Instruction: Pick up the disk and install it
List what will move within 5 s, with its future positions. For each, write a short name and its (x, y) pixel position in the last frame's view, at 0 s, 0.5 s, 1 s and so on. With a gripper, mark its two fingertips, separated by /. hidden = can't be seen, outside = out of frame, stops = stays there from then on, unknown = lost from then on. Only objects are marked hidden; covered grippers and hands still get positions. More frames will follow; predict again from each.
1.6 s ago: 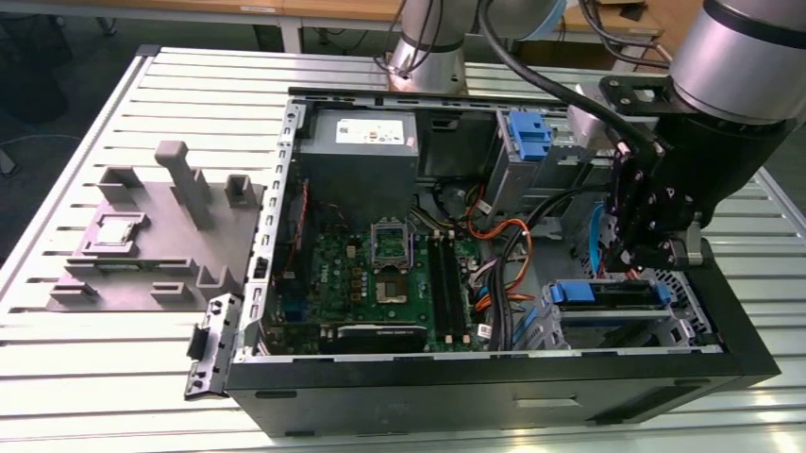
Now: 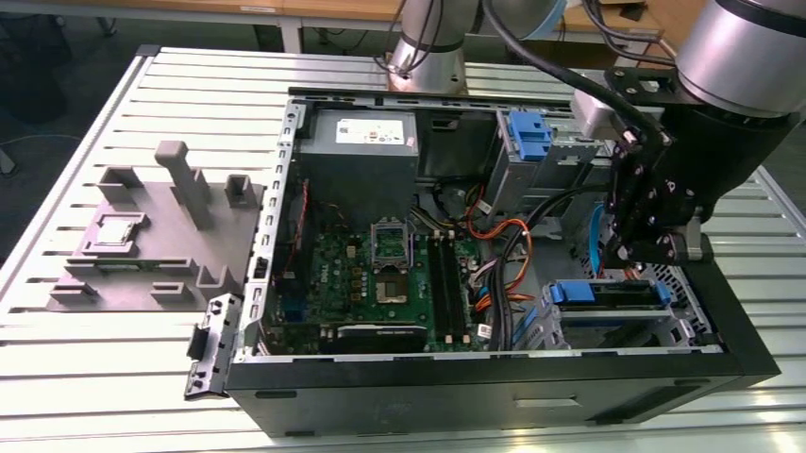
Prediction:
gripper: (615, 262)/(615, 262) (612, 260)/(612, 261) (616, 252)/(616, 252) (618, 242)/(618, 242) (617, 233)/(617, 233) (617, 223)/(617, 224) (615, 214)/(615, 214) (611, 203)/(611, 203) (610, 197)/(610, 197) (612, 194)/(612, 195) (609, 188)/(615, 201)

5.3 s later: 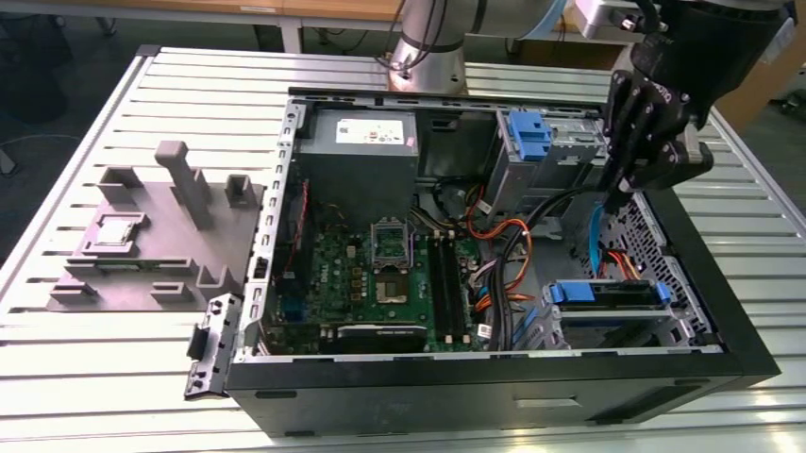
gripper: (608, 189)/(615, 203) (606, 195)/(613, 210) (605, 202)/(612, 216) (606, 211)/(610, 218) (606, 214)/(610, 222) (606, 219)/(613, 232) (609, 228)/(614, 235) (611, 232)/(613, 236) (612, 236)/(615, 240) (612, 239)/(614, 243) (613, 245)/(615, 250)

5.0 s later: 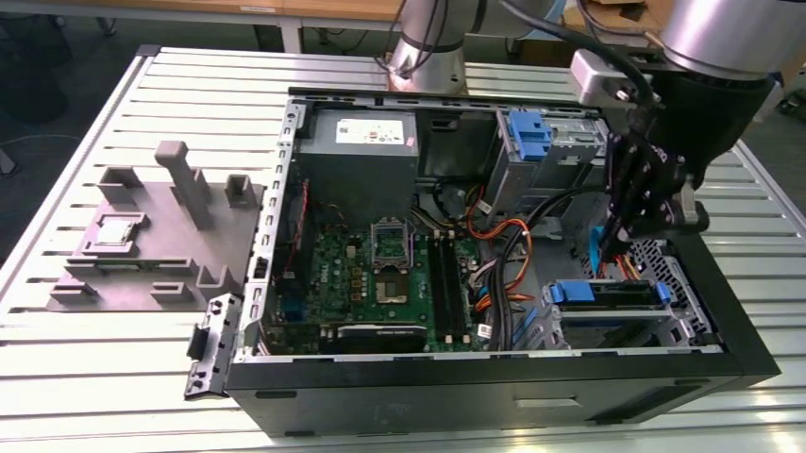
gripper: (613, 245)/(615, 250) (616, 256)/(618, 261) (619, 265)/(621, 270) (620, 269)/(622, 275) (621, 274)/(624, 279) (622, 277)/(624, 282) (620, 277)/(622, 282) (619, 275)/(621, 281) (618, 276)/(621, 282) (618, 279)/(620, 284) (618, 283)/(620, 289)

